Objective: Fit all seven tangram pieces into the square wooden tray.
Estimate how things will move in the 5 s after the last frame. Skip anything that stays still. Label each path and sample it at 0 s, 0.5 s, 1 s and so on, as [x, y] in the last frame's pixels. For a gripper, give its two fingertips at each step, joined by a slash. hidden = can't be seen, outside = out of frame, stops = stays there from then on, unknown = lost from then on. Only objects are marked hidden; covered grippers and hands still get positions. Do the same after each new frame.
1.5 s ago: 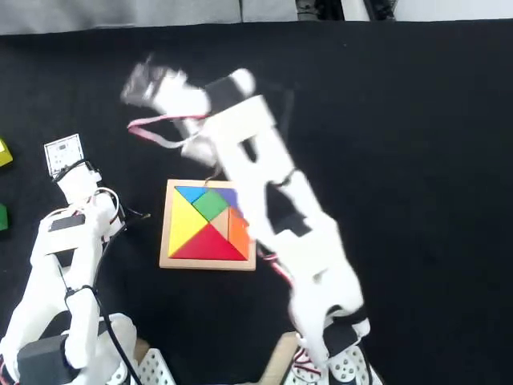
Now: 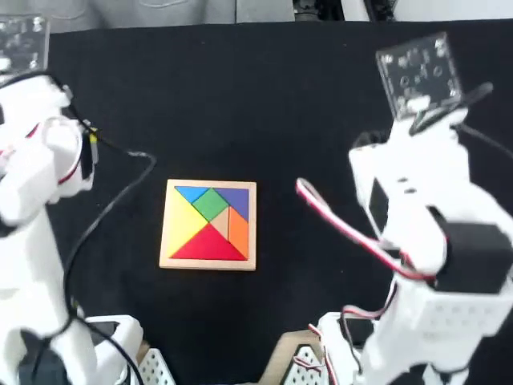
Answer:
left gripper: [85, 128]/[73, 130] [89, 197]/[79, 197] [104, 183]/[95, 184] [121, 193]/[112, 195] [127, 209]/[118, 211] [132, 229]/[124, 230] [135, 254]/[128, 255] stops
right gripper: [365, 135]/[377, 132] [360, 188]/[371, 185] [345, 200]/[354, 197] [328, 225]/[337, 222] [323, 235]/[331, 233] [318, 248]/[326, 245] [319, 263]/[326, 261] stops

